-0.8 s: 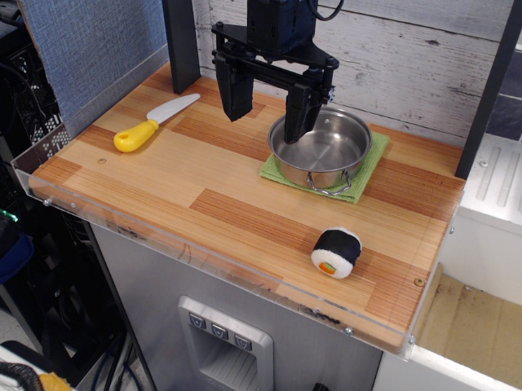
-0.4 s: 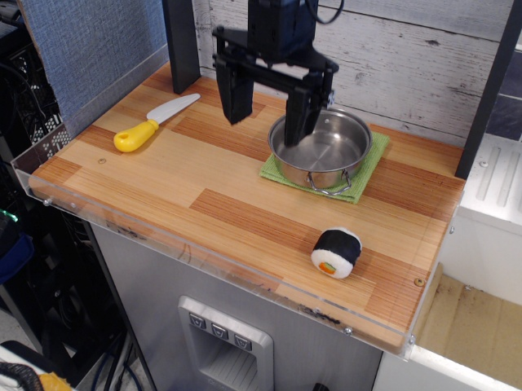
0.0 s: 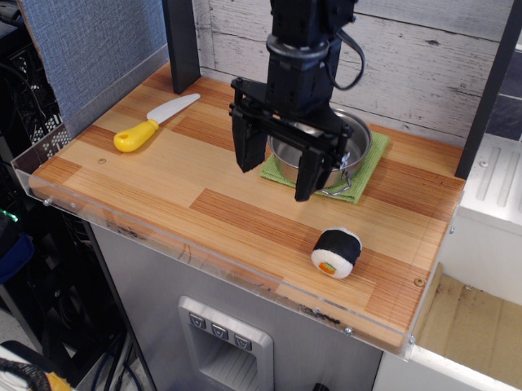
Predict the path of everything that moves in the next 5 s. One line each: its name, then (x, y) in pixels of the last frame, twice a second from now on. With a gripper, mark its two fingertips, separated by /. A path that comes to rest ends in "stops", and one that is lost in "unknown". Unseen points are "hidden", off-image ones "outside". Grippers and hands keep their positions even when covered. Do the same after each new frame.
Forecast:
plush sushi roll: (336, 253) (336, 253) (336, 253) (338, 251) (339, 231) (285, 161) (222, 100) (222, 103) (215, 109) (219, 119) (228, 126)
black robot gripper: (250, 169)/(304, 197) (271, 201)/(328, 231) (293, 233)/(352, 266) (312, 251)/(359, 276) (316, 235)/(359, 256) (265, 169)/(305, 184) (204, 110)/(239, 121) (205, 111)/(237, 124) (198, 116)/(229, 129) (200, 123)/(235, 138) (201, 107)/(244, 124)

